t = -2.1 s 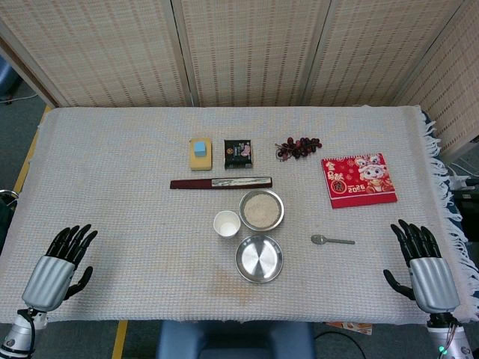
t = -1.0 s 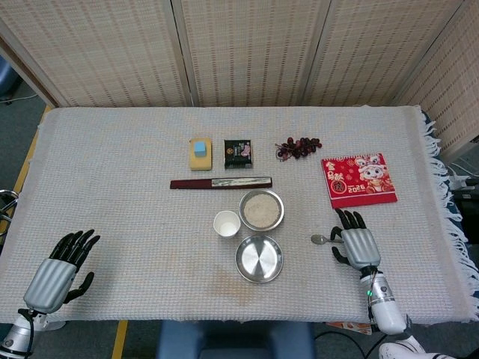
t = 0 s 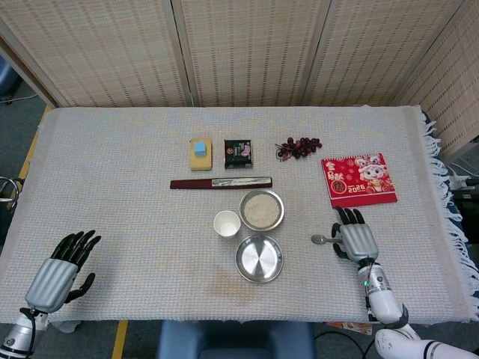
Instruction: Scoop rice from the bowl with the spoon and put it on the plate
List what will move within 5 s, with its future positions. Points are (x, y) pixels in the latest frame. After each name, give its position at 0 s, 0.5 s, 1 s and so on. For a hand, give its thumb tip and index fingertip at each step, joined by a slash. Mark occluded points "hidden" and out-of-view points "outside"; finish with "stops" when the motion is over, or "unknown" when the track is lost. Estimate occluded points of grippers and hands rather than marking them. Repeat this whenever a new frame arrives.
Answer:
metal spoon: (331, 240) (331, 240) (331, 241) (331, 242) (329, 239) (329, 238) (329, 238) (330, 237) (328, 228) (314, 208) (283, 198)
right robot hand: (335, 244)/(333, 237) (334, 243)/(333, 238) (333, 243)/(332, 239) (333, 243)/(333, 239) (332, 241)/(332, 236) (332, 240)/(332, 235) (332, 240)/(332, 236) (333, 239)/(332, 235) (331, 231)/(330, 226) (319, 211)/(317, 204) (281, 200)/(278, 194)

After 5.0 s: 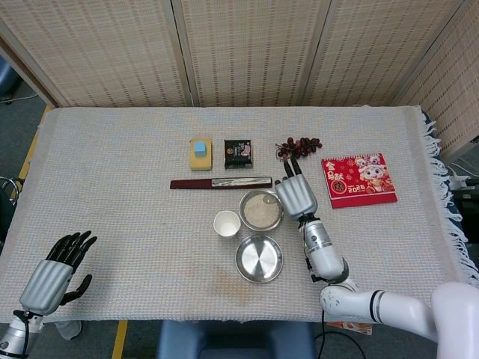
metal spoon: (283, 198) (272, 203) (270, 209) (269, 213) (272, 213) (261, 212) (242, 213) (241, 213) (235, 214) (232, 215) (245, 221)
right robot hand: (281, 200)/(278, 194) (268, 206)/(266, 200) (269, 211)/(266, 205) (272, 216)/(269, 210) (276, 216)/(273, 209) (265, 215)/(263, 208) (246, 216)/(244, 209) (241, 215)/(237, 209) (233, 218)/(228, 212) (233, 218)/(228, 213) (243, 224)/(238, 219)

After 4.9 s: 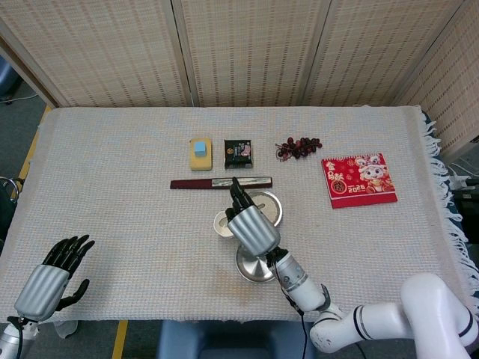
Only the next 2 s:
metal spoon: (240, 215) (266, 245) (259, 255) stops
right robot hand: (237, 218)/(231, 214) (266, 248)/(263, 239) (262, 255)/(257, 248) (262, 260)/(252, 243) (289, 257)/(273, 221)

